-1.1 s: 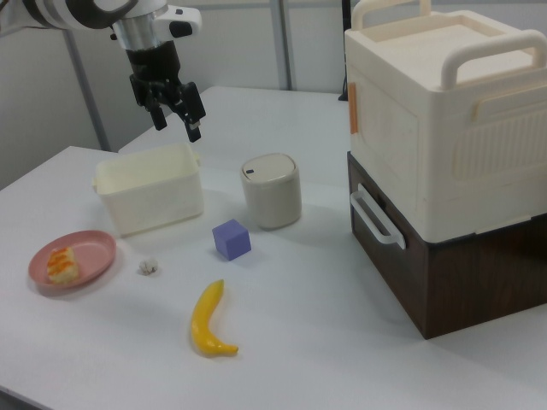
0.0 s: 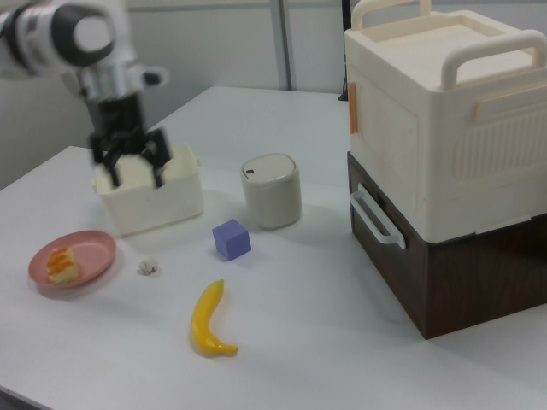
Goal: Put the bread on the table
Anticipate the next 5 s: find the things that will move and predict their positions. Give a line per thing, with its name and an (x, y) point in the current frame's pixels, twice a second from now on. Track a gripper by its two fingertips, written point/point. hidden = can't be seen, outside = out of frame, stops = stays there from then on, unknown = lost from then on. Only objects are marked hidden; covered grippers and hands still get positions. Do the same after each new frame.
bread with orange topping: (62, 266) (62, 266) (62, 266) (62, 266) (62, 266) (82, 250) (112, 256) (142, 263) (140, 280) (139, 297) (138, 309)
black robot gripper: (116, 185)/(160, 185) (84, 217)/(122, 214) (51, 249)/(84, 243) (39, 265)/(69, 258) (41, 272)/(69, 265) (72, 249)/(76, 246) (102, 252)/(107, 248) (131, 254)/(137, 249) (151, 214)/(168, 214) (172, 174)/(199, 178) (189, 141)/(223, 149)

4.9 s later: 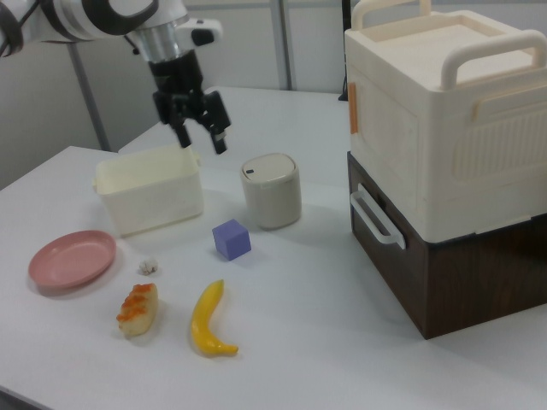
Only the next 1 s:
black robot gripper: (186, 145)/(221, 152) (194, 129)/(225, 142) (178, 128)/(209, 140)

